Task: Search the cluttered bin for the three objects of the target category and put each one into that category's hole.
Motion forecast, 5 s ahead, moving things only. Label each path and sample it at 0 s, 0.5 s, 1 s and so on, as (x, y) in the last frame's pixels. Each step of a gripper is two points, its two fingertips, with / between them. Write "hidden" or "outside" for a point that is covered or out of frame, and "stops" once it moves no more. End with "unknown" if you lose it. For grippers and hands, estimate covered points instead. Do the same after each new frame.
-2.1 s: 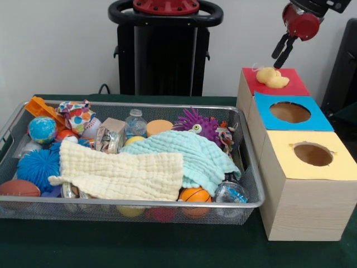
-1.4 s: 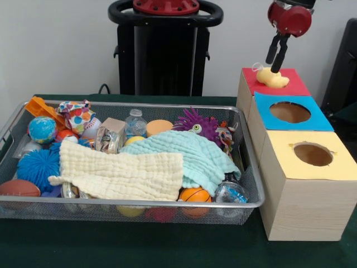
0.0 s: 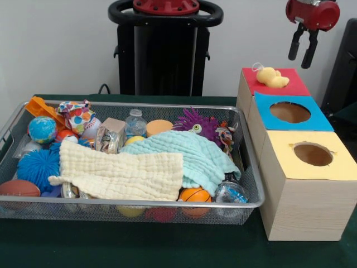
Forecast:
gripper: (299, 63)/(287, 57) (288, 56)/(288, 56) (284, 56)/(284, 56) (281, 57)/(281, 57) (272, 56)/(272, 56) (253, 62)/(253, 62) (244, 72)/(244, 72) (248, 75)/(248, 75) (256, 76)/(256, 76) (262, 78)/(262, 78) (257, 88)/(257, 88)

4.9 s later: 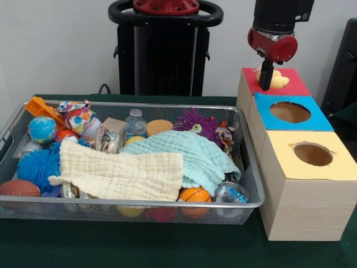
yellow plush duck: (272, 78) (272, 78) (272, 78) (272, 78) (273, 75) (274, 75) (275, 75) (273, 85) (273, 89) (272, 89) hidden
gripper: (261, 82)/(261, 82) (251, 92)/(251, 92) (251, 92)/(251, 92) (255, 91)/(255, 91) (266, 85)/(266, 85) (269, 82)/(269, 82) (269, 83)/(269, 83) (274, 95)/(274, 95) (273, 105)/(273, 105) (273, 105)/(273, 105) (267, 104)/(267, 104)

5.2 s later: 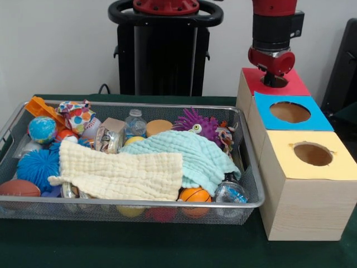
gripper: (265, 98)/(265, 98) (262, 80)/(262, 80) (267, 76)/(267, 76) (265, 71)/(265, 71) (257, 73)/(257, 73) (245, 79)/(245, 79) (222, 84)/(222, 84) (192, 101)/(192, 101) (181, 108)/(180, 107) (188, 111)/(179, 102) (182, 111)/(174, 102)

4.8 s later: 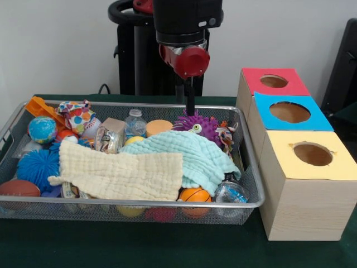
gripper: (185, 111)/(176, 102) (177, 111)/(169, 102) (166, 113)/(159, 104) (140, 122)/(133, 113) (122, 126)/(114, 117) (112, 127)/(103, 119) (126, 123)/(115, 116) (118, 130)/(107, 123) (95, 133)/(86, 126) (83, 138)/(75, 130) (86, 142)/(78, 135)

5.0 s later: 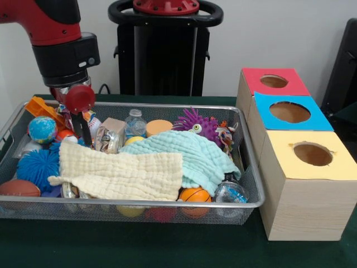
cream cloth: (119, 173) (119, 173) (119, 173) (119, 173) (120, 173) (127, 174) (146, 176) (155, 175) stops
light blue cloth: (185, 158) (185, 158) (186, 158) (188, 158) (189, 157) (193, 157) (198, 155) (200, 154) (200, 154) (201, 152) (202, 151)
crushed silver can: (109, 142) (110, 142) (117, 141) (122, 141) (124, 141) (132, 147) (136, 152) (138, 156) (138, 156) (137, 157) hidden
yellow ball: (136, 147) (136, 147) (140, 145) (143, 143) (144, 142) (146, 144) hidden (141, 146) stops
purple spiky monster toy: (197, 128) (197, 128) (197, 128) (199, 128) (200, 128) (202, 127) (204, 127) stops
gripper: (86, 142)/(78, 135) (94, 143)/(85, 137) (108, 149)/(99, 143) (120, 157)/(110, 152) (122, 158)/(112, 153) (130, 164)/(120, 159) (159, 174)/(147, 171) (175, 175)/(161, 172) (174, 175)/(161, 171) (173, 173)/(163, 169) (168, 162)/(168, 162)

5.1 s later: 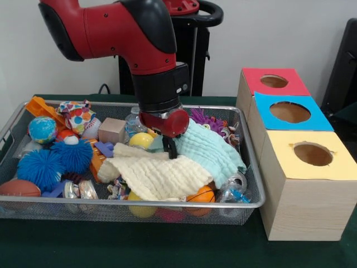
cream cloth: (156, 173) (165, 170) (178, 170) (172, 164) (157, 154) (130, 141) (91, 121) (71, 109) (75, 113) (80, 119) (80, 120)
light blue cloth: (202, 150) (208, 149) (215, 146) (212, 143) (209, 146) (207, 147) stops
crumpled multicoloured wrapper: (123, 187) (126, 185) (133, 181) (131, 182) (124, 184) (117, 183) (113, 178) stops
gripper: (170, 161)/(170, 161) (183, 155)/(183, 155) (196, 148)/(196, 148) (179, 131)/(179, 131) (153, 117)/(153, 117) (116, 103)/(116, 103) (78, 82)/(78, 82) (61, 70)/(61, 70) (67, 75)/(67, 75) (79, 88)/(79, 88) (77, 88)/(77, 88)

